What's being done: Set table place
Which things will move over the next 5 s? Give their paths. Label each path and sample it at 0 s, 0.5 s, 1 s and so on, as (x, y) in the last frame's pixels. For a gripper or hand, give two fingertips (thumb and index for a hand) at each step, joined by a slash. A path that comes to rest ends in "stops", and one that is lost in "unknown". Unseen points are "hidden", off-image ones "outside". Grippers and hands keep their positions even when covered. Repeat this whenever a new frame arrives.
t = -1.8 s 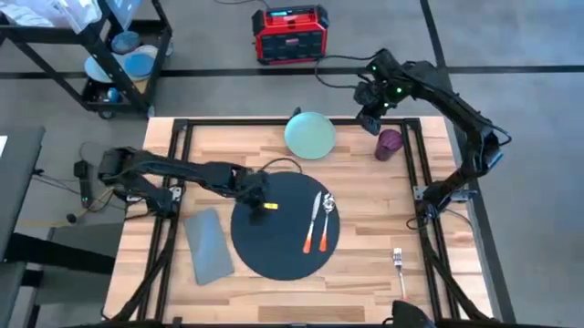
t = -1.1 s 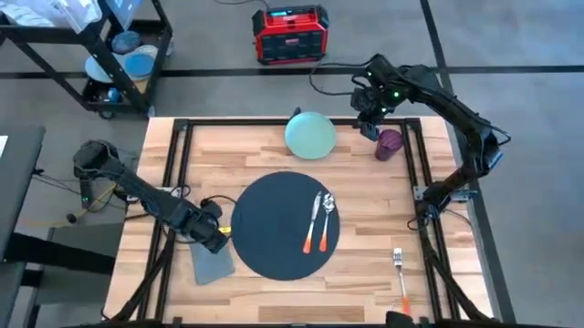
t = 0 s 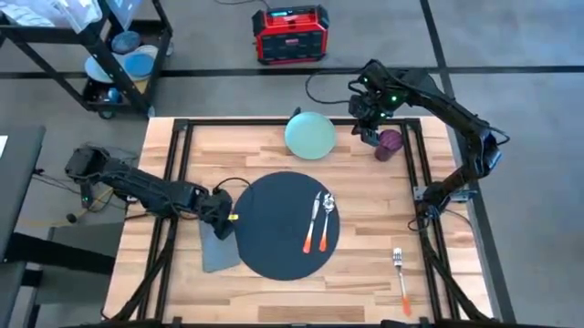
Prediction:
fork with orange handle: (401, 282) (401, 282) (401, 282) (401, 282) (401, 282) (401, 282) (401, 282) (401, 282) (394, 283) (371, 275) (327, 260)
left gripper: (220, 232)/(225, 231) (223, 228)/(228, 228) (204, 225)/(209, 225) (196, 225)/(202, 226) (195, 225)/(201, 226) (195, 225)/(200, 226) (193, 225)/(199, 226) (193, 225)/(199, 226) (193, 225)/(199, 226) (191, 221)/(196, 222) (186, 202)/(190, 201)
right gripper: (351, 132)/(355, 135) (349, 146)/(353, 149) (371, 196)/(378, 199) (391, 248)/(402, 249) (394, 269)/(409, 269) (394, 277)/(409, 276) (395, 283)/(408, 282) (396, 285)/(405, 283) (391, 283)/(396, 281) (368, 275)/(373, 273) (324, 259)/(328, 257)

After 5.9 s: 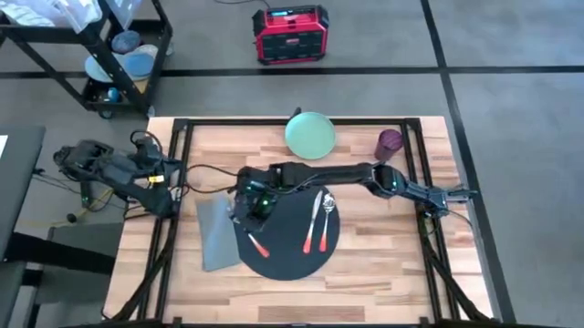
fork with orange handle: (248, 233) (249, 231) (253, 222) (256, 219) stops
left gripper: (177, 168)/(179, 163) (196, 178)/(197, 174) (203, 182)/(205, 179) (205, 184)/(206, 181) (220, 195)/(221, 190) (246, 219)/(245, 208) (268, 213)/(264, 202) (278, 209)/(271, 198) (279, 218)/(273, 206) (263, 209)/(256, 200) (262, 210)/(255, 203)
right gripper: (245, 231)/(249, 229) (245, 226)/(254, 224) (248, 217)/(260, 216) (252, 212)/(261, 212) (268, 178)/(274, 180) (327, 89)/(332, 91) (352, 90)/(354, 93) stops

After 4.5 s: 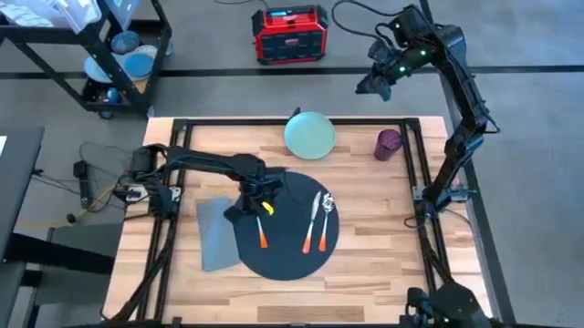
left gripper: (263, 209)/(256, 200) (262, 210)/(255, 203) (260, 210)/(255, 203) (255, 215)/(255, 202) (253, 212)/(259, 199) (253, 212)/(264, 201) (253, 216)/(266, 207) (253, 219)/(266, 211) (254, 220)/(265, 213) (255, 217)/(262, 213) (251, 214)/(255, 212)

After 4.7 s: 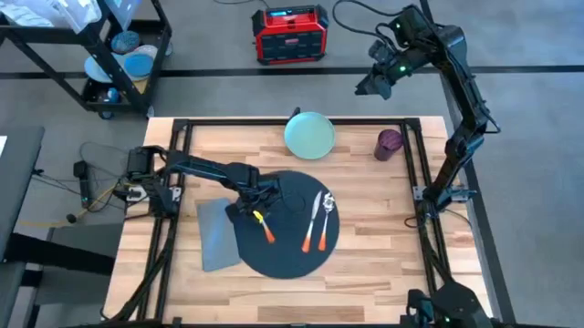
left gripper: (256, 215)/(260, 212) (248, 214)/(252, 211) (231, 220)/(240, 209) (239, 216)/(250, 204) (245, 214)/(257, 202) (247, 216)/(259, 206) (252, 207)/(267, 204) (255, 203)/(272, 205) (257, 202)/(274, 208) (249, 212)/(266, 217) (243, 213)/(260, 215)

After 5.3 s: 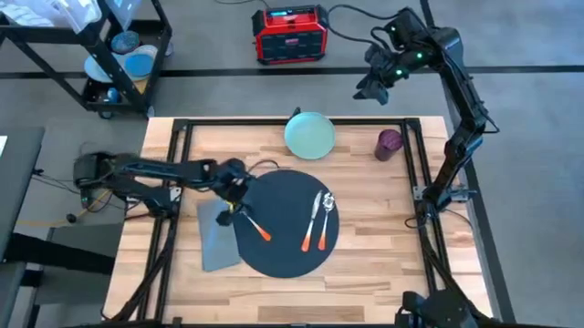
fork with orange handle: (249, 220) (249, 220) (249, 220) (249, 220) (249, 220) (247, 219) (240, 223) (228, 230) (221, 231) (214, 232) (215, 233)
left gripper: (234, 211)/(251, 212) (230, 220)/(244, 209) (236, 218)/(251, 207) (241, 218)/(255, 209) (243, 219)/(253, 212) (242, 217)/(248, 213) (235, 220)/(239, 217) (223, 225)/(227, 223) (217, 227)/(222, 225) (212, 228)/(216, 227) (210, 228)/(221, 226)

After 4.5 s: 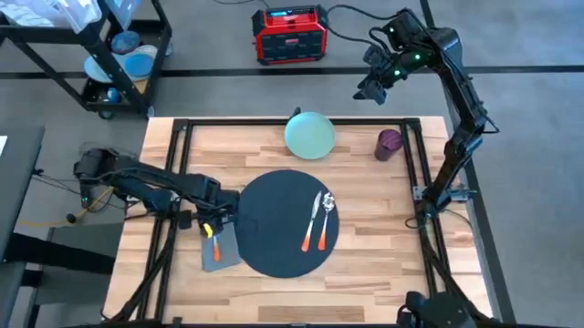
mint green plate: (309, 136) (309, 136) (309, 136) (309, 136) (309, 136) (309, 136) (311, 137) (317, 141) (304, 166) (294, 199) (285, 214)
left gripper: (212, 228)/(216, 227) (210, 228)/(221, 226) (223, 212)/(237, 213) (229, 162)/(239, 160) (226, 124)/(230, 116) (233, 132)/(235, 127) (234, 136)/(235, 131) (234, 140)/(234, 134) (225, 146)/(225, 141) (216, 148)/(216, 144) (214, 149)/(214, 144)
right gripper: (353, 96)/(356, 99) (352, 96)/(355, 100) (354, 82)/(359, 87) (344, 82)/(351, 88) (327, 98)/(335, 106) (318, 112)/(324, 120) (321, 115)/(325, 120) (325, 119)/(327, 123) (311, 143)/(313, 146) (298, 175)/(300, 178) (291, 189)/(293, 192)
hand on the right: outside outside outside outside (365, 310)/(380, 295) (352, 304)/(367, 292) (354, 302)/(369, 290) (357, 307)/(373, 294) outside outside outside

